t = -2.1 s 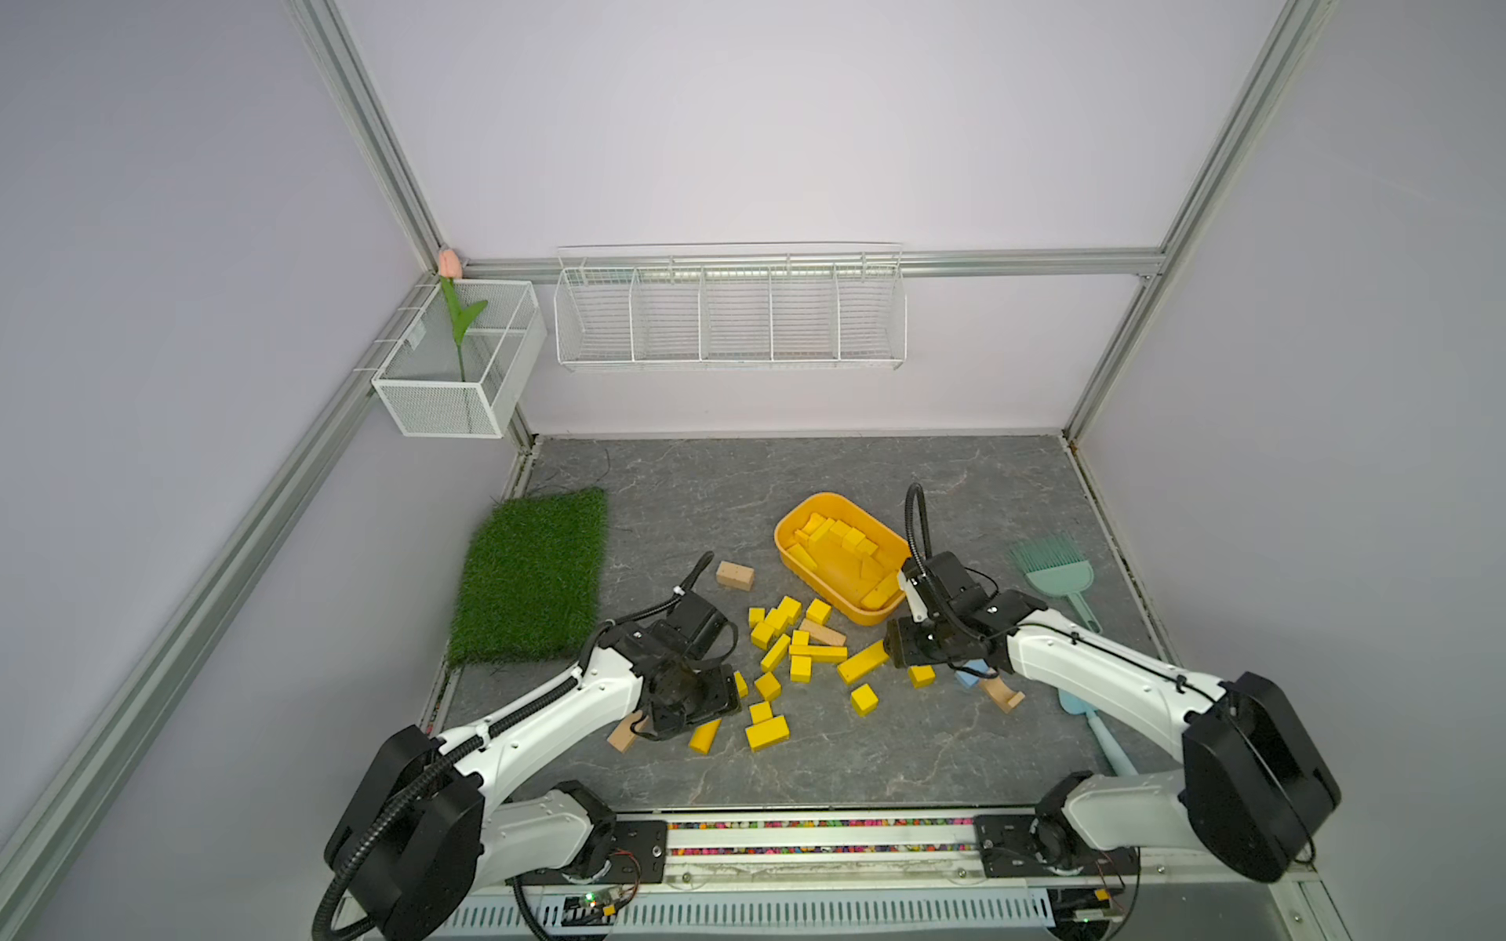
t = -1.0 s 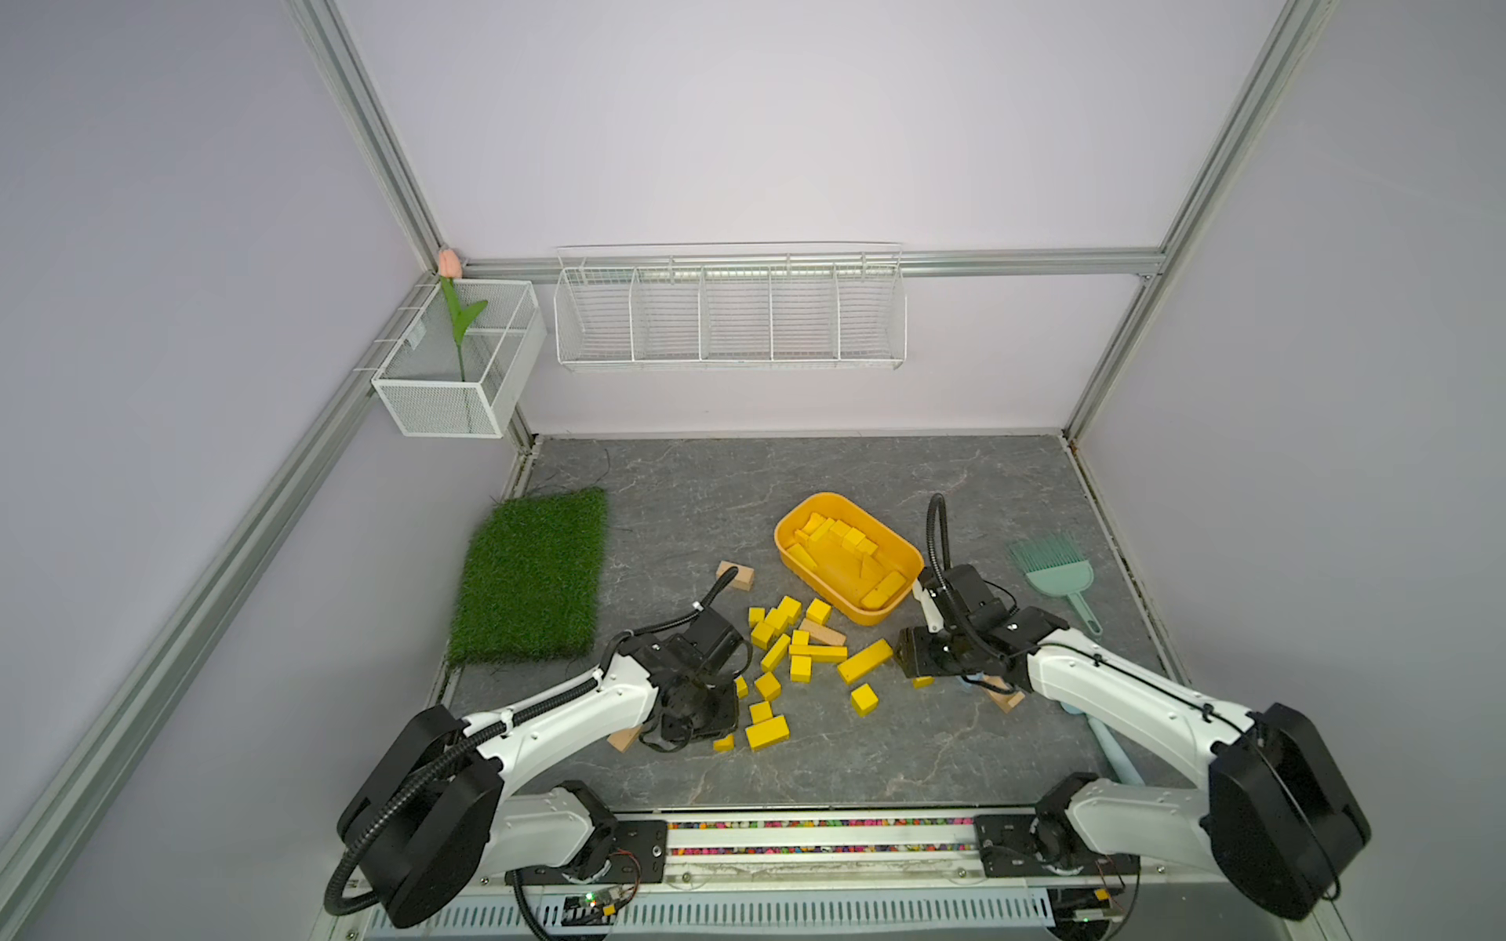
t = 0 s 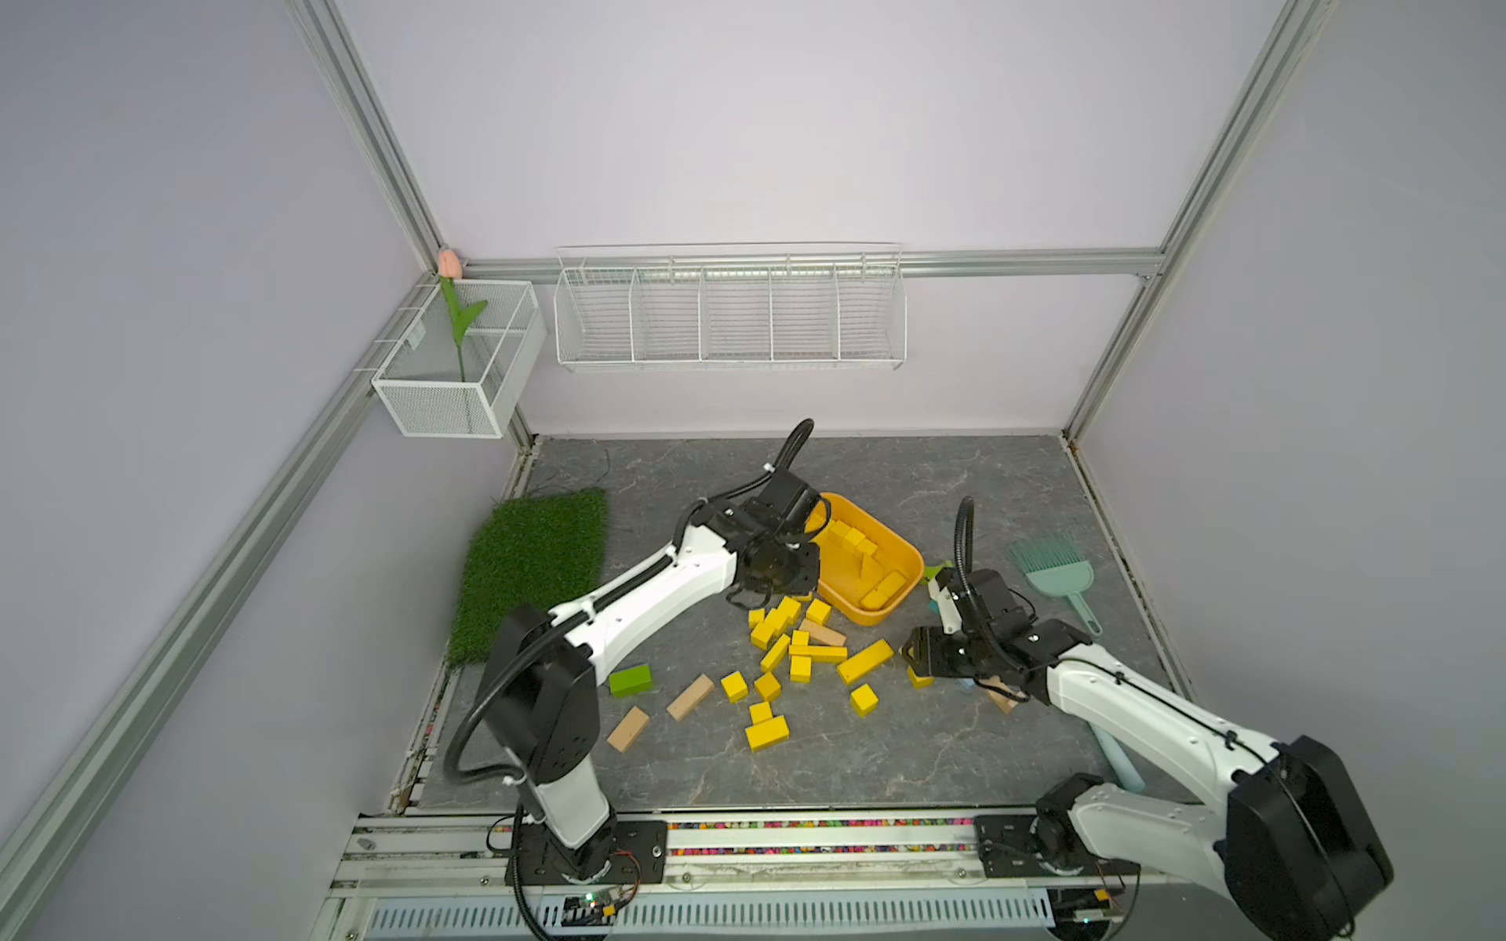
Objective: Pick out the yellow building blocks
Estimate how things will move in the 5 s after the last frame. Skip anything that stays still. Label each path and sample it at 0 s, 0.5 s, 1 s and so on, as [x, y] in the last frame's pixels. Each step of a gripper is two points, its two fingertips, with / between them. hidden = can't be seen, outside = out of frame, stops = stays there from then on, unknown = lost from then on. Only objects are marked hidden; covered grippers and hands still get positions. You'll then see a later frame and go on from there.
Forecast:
robot's left gripper: [797, 582]/[811, 582] [835, 543]/[848, 546] [811, 546]/[822, 552] [817, 543]/[827, 550] [816, 546]/[832, 559] [810, 533]/[829, 545] [781, 562]/[804, 571] [738, 657]/[763, 661] [727, 679]/[753, 680] [717, 676]/[742, 677] [712, 678]/[745, 679]

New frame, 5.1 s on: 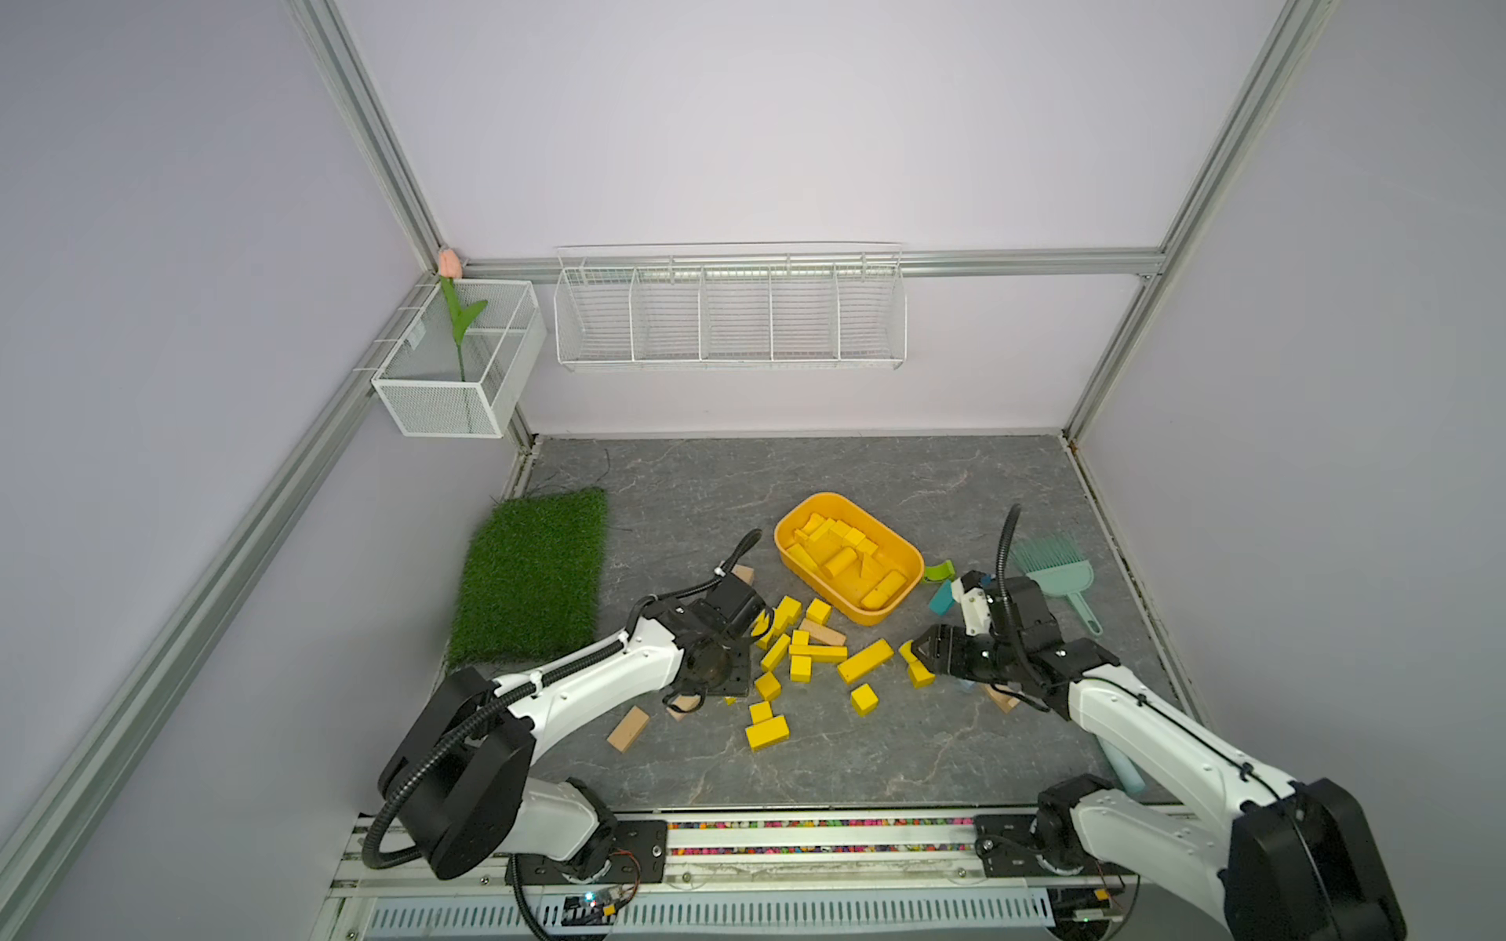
short yellow block: [730, 689] hidden hidden hidden hidden hidden hidden hidden hidden hidden [831, 546]
robot's left gripper: [708, 682]/[742, 682] [707, 698]/[740, 697] [711, 701]/[742, 700] [721, 695]/[740, 695] [727, 678]/[746, 678] [760, 627]/[779, 627] [803, 575]/[821, 576] [825, 543]/[843, 545] [820, 535]/[840, 542] [816, 538]/[836, 546] [775, 580]/[800, 585]

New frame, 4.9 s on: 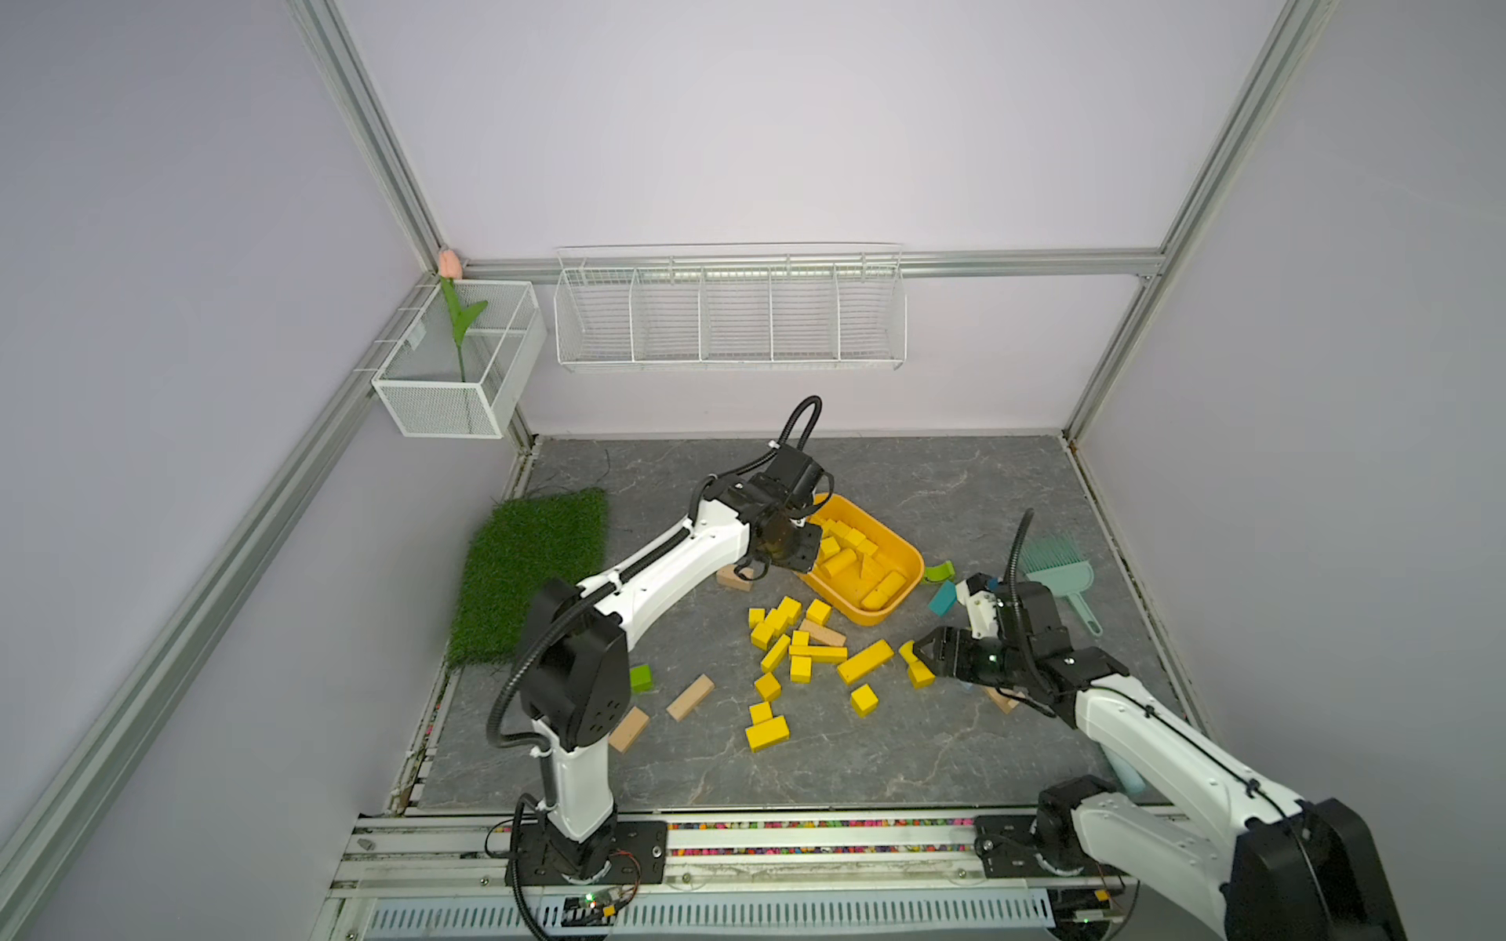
robot's left gripper: [788, 552]/[812, 558] [745, 657]/[775, 661] [742, 673]/[772, 676] [758, 680]/[787, 683] [757, 685]/[782, 689] [759, 678]/[778, 680] [791, 595]/[811, 598] [835, 548]/[853, 554] [804, 536]/[820, 542] [809, 553]/[826, 558] [821, 548]/[837, 552]

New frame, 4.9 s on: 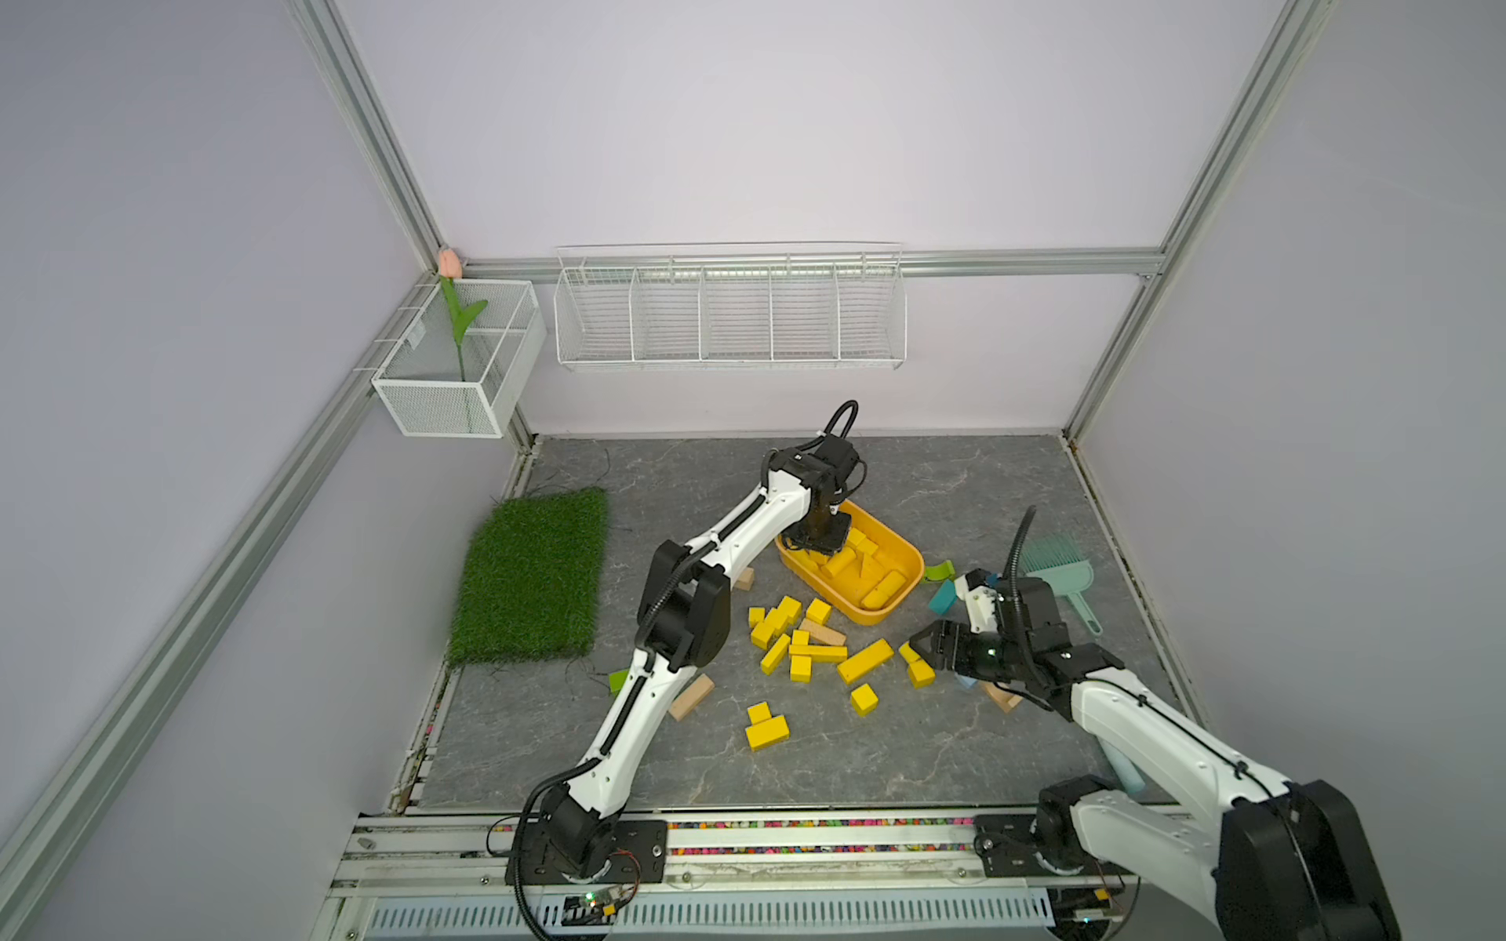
robot's left gripper: [820, 548]/[836, 552] [818, 546]/[842, 552] [791, 561]/[818, 566] [749, 649]/[774, 653] [759, 655]/[788, 659] [768, 656]/[791, 660] [777, 661]/[786, 663] [776, 656]/[786, 658] [798, 584]/[807, 586] [842, 565]/[851, 568] [865, 559]/[873, 563]

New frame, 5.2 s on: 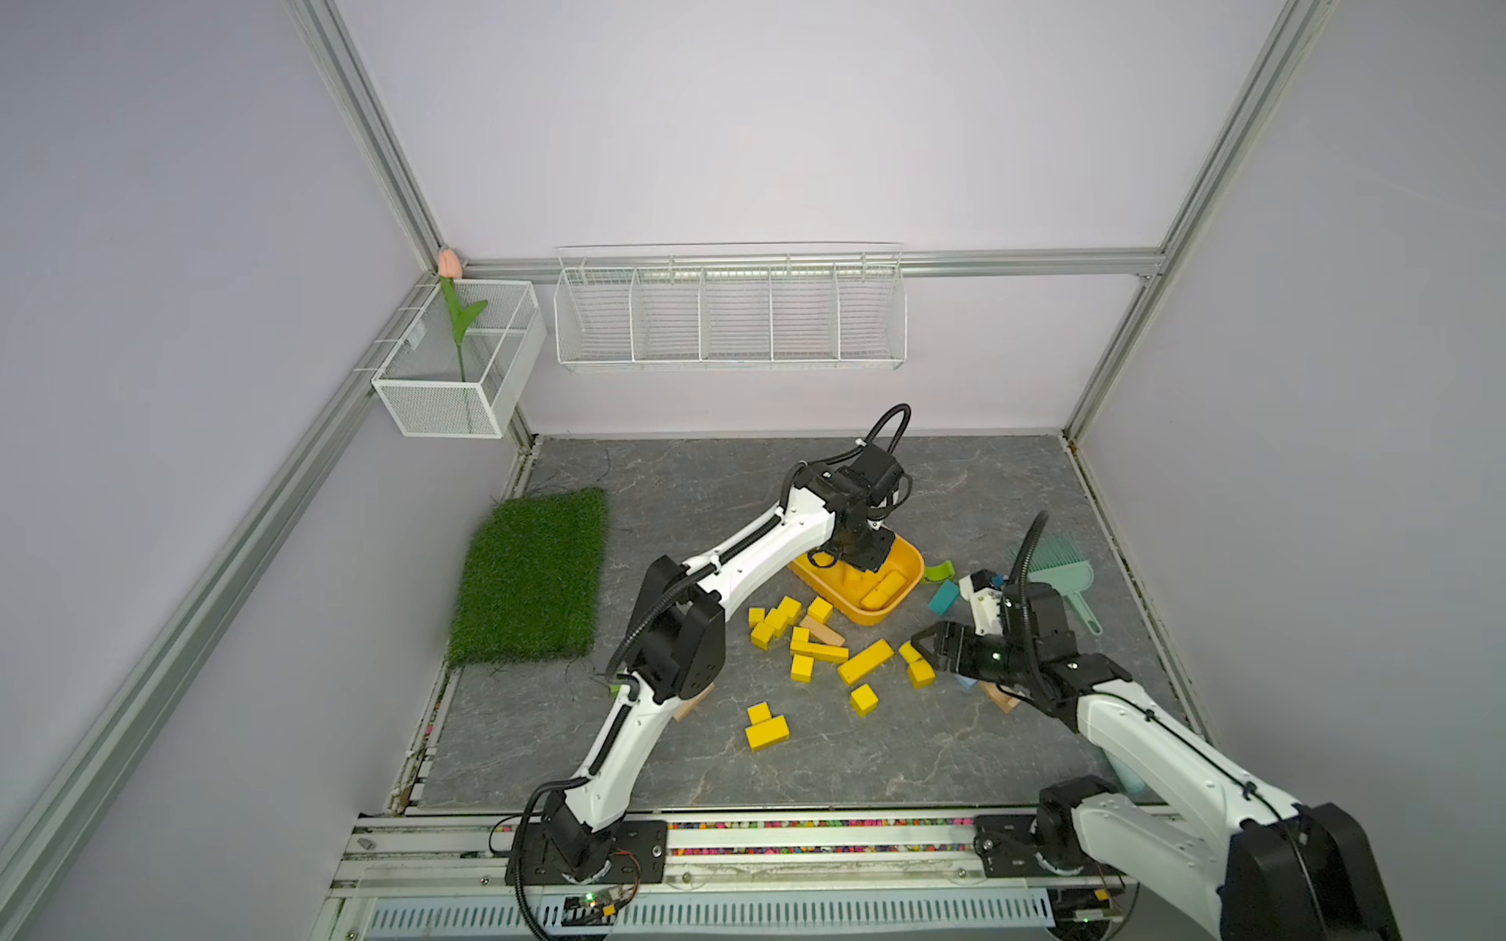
robot's left gripper: [868, 559]/[876, 563] [876, 570]/[885, 574] [875, 558]/[890, 566] [849, 570]/[864, 576] [772, 586]/[798, 596] [724, 598]/[765, 616] [730, 588]/[788, 614] [727, 585]/[787, 611] [727, 585]/[786, 610] [725, 584]/[784, 608] [708, 579]/[767, 594]
robot's right gripper: [912, 640]/[943, 648] [912, 640]/[943, 648] [914, 639]/[945, 648] [922, 636]/[952, 647] [926, 638]/[956, 649] [916, 641]/[954, 644] [900, 673]/[941, 672] [903, 672]/[929, 671] [906, 671]/[924, 671] [906, 666]/[923, 665] [886, 594]/[903, 593]

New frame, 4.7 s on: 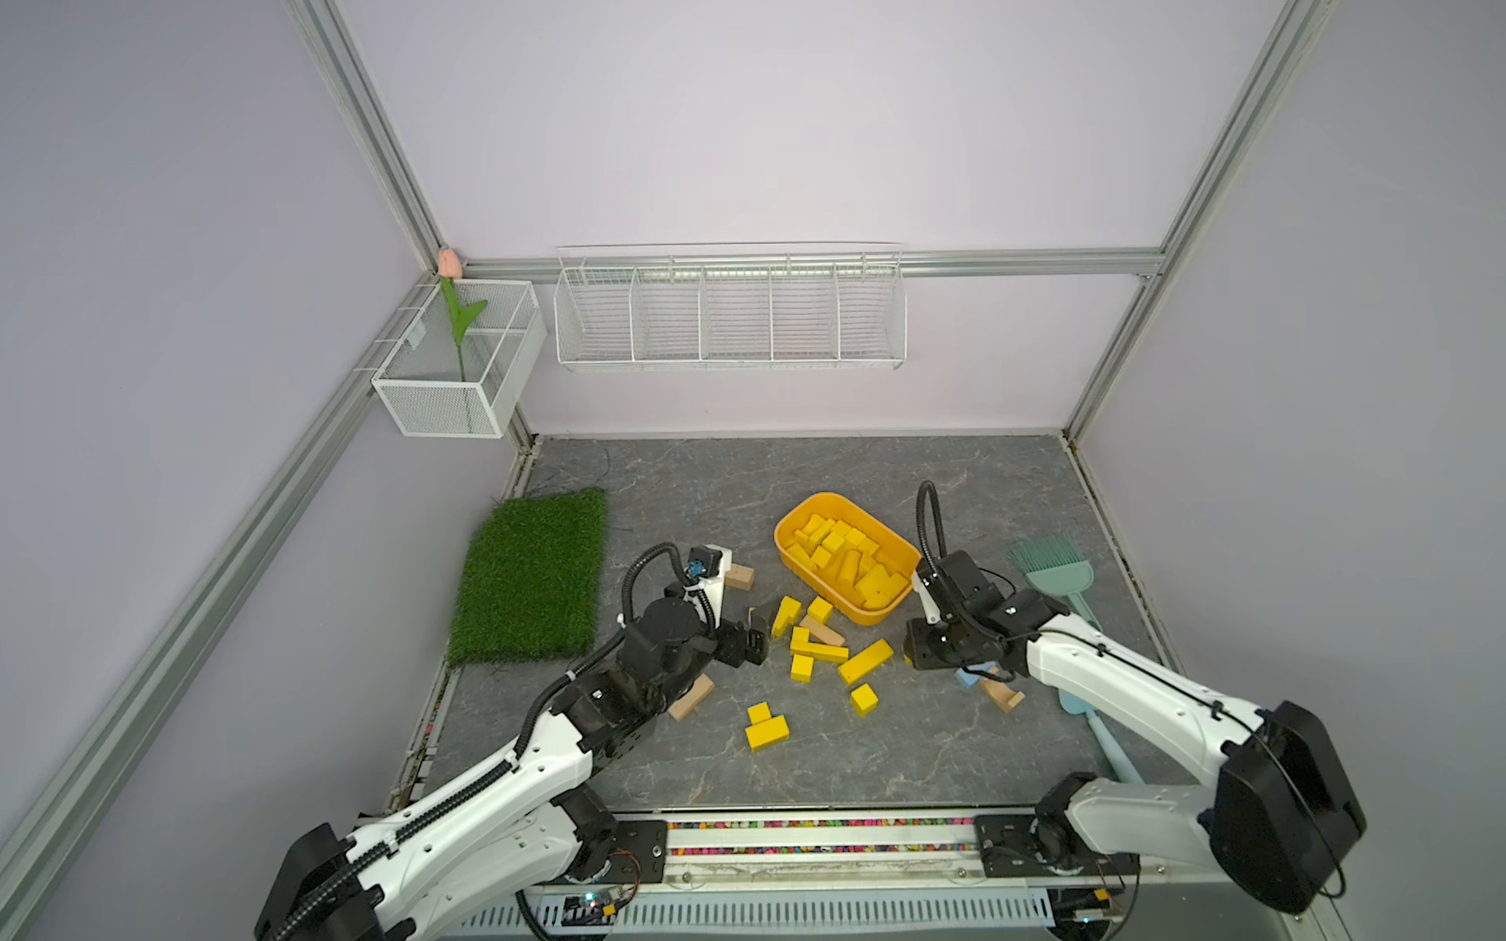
robot's right gripper: [906, 649]/[923, 648] [869, 584]/[885, 584] [859, 547]/[875, 548] [876, 546]/[893, 547] [880, 547]/[897, 550] [874, 549]/[890, 554] [869, 547]/[897, 555] [885, 547]/[916, 554] [907, 628]/[942, 630] [891, 655]/[937, 655] [891, 652]/[923, 651]

